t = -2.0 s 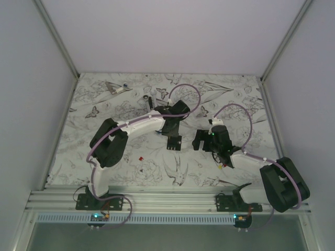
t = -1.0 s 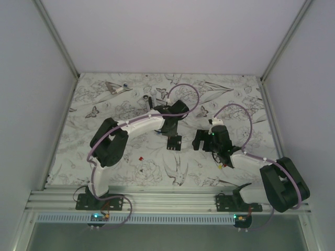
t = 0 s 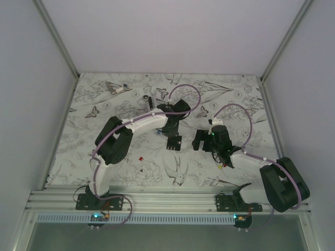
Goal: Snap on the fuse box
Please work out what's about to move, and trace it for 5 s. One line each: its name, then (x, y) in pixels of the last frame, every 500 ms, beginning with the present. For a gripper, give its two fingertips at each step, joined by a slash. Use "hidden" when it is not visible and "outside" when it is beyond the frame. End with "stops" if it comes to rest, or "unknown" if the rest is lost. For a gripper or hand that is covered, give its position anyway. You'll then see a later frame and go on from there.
robot's left gripper: (170, 137)/(171, 137) (170, 137)/(171, 138) (170, 138)/(171, 138) (171, 138)/(171, 138) (169, 138)/(174, 139) (164, 138)/(172, 139) (140, 153)/(152, 153) (138, 161)/(146, 159) (140, 157)/(146, 155) (142, 156)/(149, 154) (143, 157)/(150, 158)

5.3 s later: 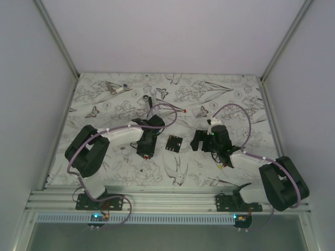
red blade fuse: (146, 156) (146, 156) (154, 149) (162, 141) (168, 138) (171, 138) (173, 137) (174, 136) (174, 139) (175, 143) (177, 145)
robot's left gripper: (144, 157)/(149, 158) (146, 156)/(149, 157) (152, 149)/(156, 149) (163, 141)/(166, 140) (166, 138)/(169, 137) (170, 137)/(173, 135) (172, 136)/(175, 135) (171, 135)/(177, 133) (168, 135)/(173, 138) (173, 143)/(175, 147) (175, 146)/(176, 148)
robot's right gripper: (191, 143)/(206, 143) (191, 143)/(206, 143) (190, 141)/(204, 140) (173, 143)/(185, 138) (170, 142)/(175, 139) (168, 142)/(171, 140) (170, 139)/(170, 139) (172, 138)/(172, 138) (172, 144)/(172, 144) (172, 150)/(172, 150) (173, 151)/(173, 151)

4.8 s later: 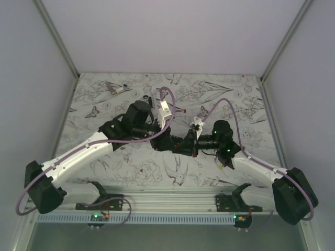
robot's left gripper: (173, 144)/(175, 148) (175, 147)/(176, 149) (175, 148)/(176, 149) (168, 144)/(168, 145) (169, 140)/(169, 140) stops
robot's right gripper: (172, 151)/(172, 151) (173, 151)/(173, 151) (173, 153)/(173, 150) (180, 138)/(188, 132) (190, 136)/(204, 133) stops

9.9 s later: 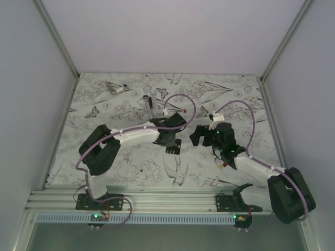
blue blade fuse: hidden hidden (158, 132) (158, 132) (157, 136) (156, 141) (157, 141) stops
robot's left gripper: (169, 146)/(169, 146) (163, 139)/(173, 141) (157, 134)/(165, 136) (158, 131)/(164, 134) (159, 133)/(165, 135) (154, 141)/(161, 143) (156, 139)/(162, 142) (156, 139)/(161, 143) (153, 140)/(161, 145) (155, 141)/(162, 143) (156, 143)/(162, 144)

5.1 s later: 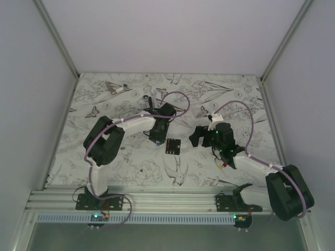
blue blade fuse: (158, 143) (158, 143) (158, 141) hidden hidden hidden (173, 138) (173, 142) hidden hidden hidden
robot's left gripper: (157, 143)/(161, 144) (157, 144)/(160, 145) (158, 137)/(162, 137) (168, 133)/(171, 133) (170, 131)/(173, 131) (168, 131)/(174, 131) (166, 131)/(171, 136) (171, 141)/(174, 147) (174, 146)/(175, 149) (175, 148)/(175, 149) (168, 139)/(169, 139)
robot's right gripper: (190, 137)/(204, 135) (190, 137)/(204, 134) (185, 136)/(198, 133) (168, 140)/(176, 135) (168, 135)/(171, 133) (170, 135)/(170, 135) (173, 137)/(173, 137) (173, 148)/(173, 148) (173, 150)/(173, 150) (174, 151)/(174, 151) (176, 140)/(178, 136)

